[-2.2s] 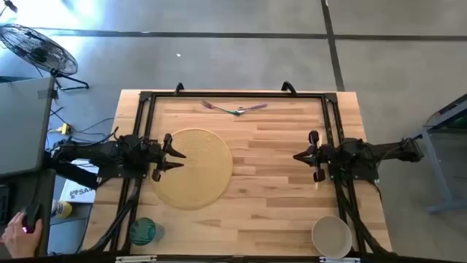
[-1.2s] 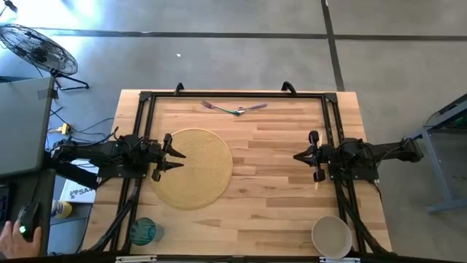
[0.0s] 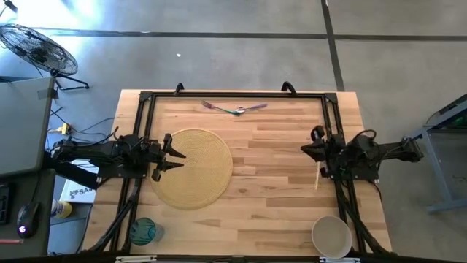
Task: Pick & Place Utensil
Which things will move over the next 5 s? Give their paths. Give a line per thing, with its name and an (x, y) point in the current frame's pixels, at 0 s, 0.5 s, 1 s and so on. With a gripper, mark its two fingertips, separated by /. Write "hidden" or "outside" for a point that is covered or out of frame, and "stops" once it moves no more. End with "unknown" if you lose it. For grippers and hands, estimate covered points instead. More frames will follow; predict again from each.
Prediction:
robot's right gripper: (301, 148)/(300, 148) (294, 148)/(294, 148) (274, 163)/(274, 163) (266, 181)/(266, 181) (285, 189)/(285, 189) (300, 203)/(300, 203) (305, 222)/(305, 222) (306, 225)/(306, 225) (308, 223)/(313, 220) (308, 229)/(319, 224) (308, 234)/(319, 230)

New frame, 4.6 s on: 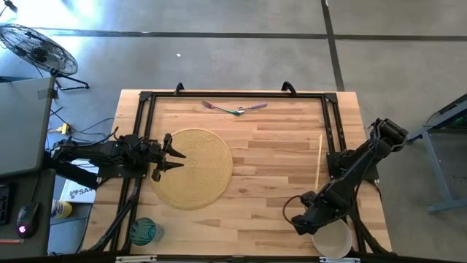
white bowl: (332, 237) (332, 237) (329, 235) (321, 224) (313, 212) (301, 197) (284, 178) (266, 162) (249, 158) (230, 160) (211, 164)
robot's right gripper: (310, 230)/(321, 225) (308, 235)/(318, 232) (309, 236)/(311, 236) (311, 237)/(311, 236) (311, 227)/(311, 227) (288, 207)/(289, 207) (269, 192)/(269, 191) (263, 177)/(263, 176) (265, 174)/(265, 174) (240, 164)/(240, 164) (223, 159)/(223, 159)

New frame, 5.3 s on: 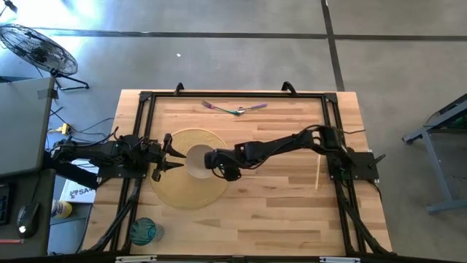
white bowl: (201, 161) (195, 163) (192, 159) (192, 160) (190, 164) stops
robot's right gripper: (217, 158)/(217, 158) (210, 158)/(210, 158) (209, 158)/(208, 158) (210, 159)/(207, 158) (209, 158)/(203, 156) (207, 155)/(201, 152) (218, 143)/(217, 137) (232, 148)/(235, 143) (238, 166)/(240, 161) (264, 177)/(268, 171) (291, 173)/(296, 169)

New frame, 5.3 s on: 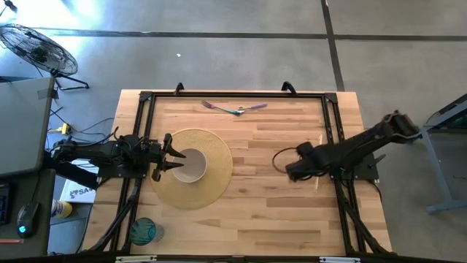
robot's left gripper: (186, 158)/(184, 165) (186, 158)/(184, 165) (185, 158)/(183, 165) (180, 166)/(175, 172) (174, 184)/(167, 190) (173, 209)/(166, 216) (176, 236)/(169, 243) (160, 241)/(157, 250) (150, 234)/(149, 243) (150, 238)/(150, 246) (151, 235)/(151, 239)
robot's right gripper: (303, 166)/(308, 164) (305, 156)/(311, 155) (302, 156)/(308, 155) (300, 156)/(305, 155) (296, 155)/(301, 154) (293, 155)/(299, 154) (292, 155)/(297, 154) (292, 153)/(297, 152) (287, 147)/(292, 146) stops

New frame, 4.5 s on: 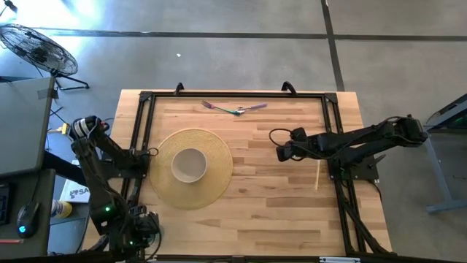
teal plastic cup: (146, 231) (146, 227) (149, 220) (149, 215) (154, 208) (168, 206) (170, 209) stops
robot's left gripper: (150, 238)/(150, 246) (151, 235)/(151, 239) (150, 230)/(149, 233) (151, 220)/(151, 221) (154, 218)/(154, 219) (169, 218)/(169, 219) (171, 219)/(170, 223) (171, 215)/(169, 227) (168, 206)/(165, 220) (149, 199)/(149, 213) (151, 203)/(152, 216)

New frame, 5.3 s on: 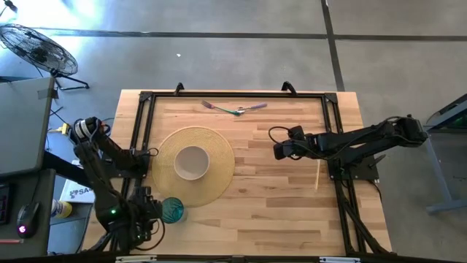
teal plastic cup: (172, 210) (176, 213) (180, 215) (184, 216) (191, 213) (195, 212) (211, 208) (236, 199) (243, 194) (243, 198) (244, 201)
robot's left gripper: (158, 207)/(158, 220) (168, 209)/(168, 222) (174, 212)/(173, 225) (179, 212)/(179, 225) (186, 209)/(187, 225) (194, 204)/(197, 224) (198, 206)/(203, 225) (201, 205)/(205, 224) (200, 205)/(205, 224) (204, 202)/(209, 220) (205, 205)/(210, 223)
robot's right gripper: (280, 144)/(285, 142) (280, 145)/(285, 144) (279, 147)/(284, 146) (279, 147)/(284, 146) (277, 147)/(282, 145) (277, 147)/(282, 145) (277, 147)/(282, 145) (276, 149)/(280, 147) (264, 158)/(267, 155) (252, 194)/(252, 188) (238, 203)/(239, 196)

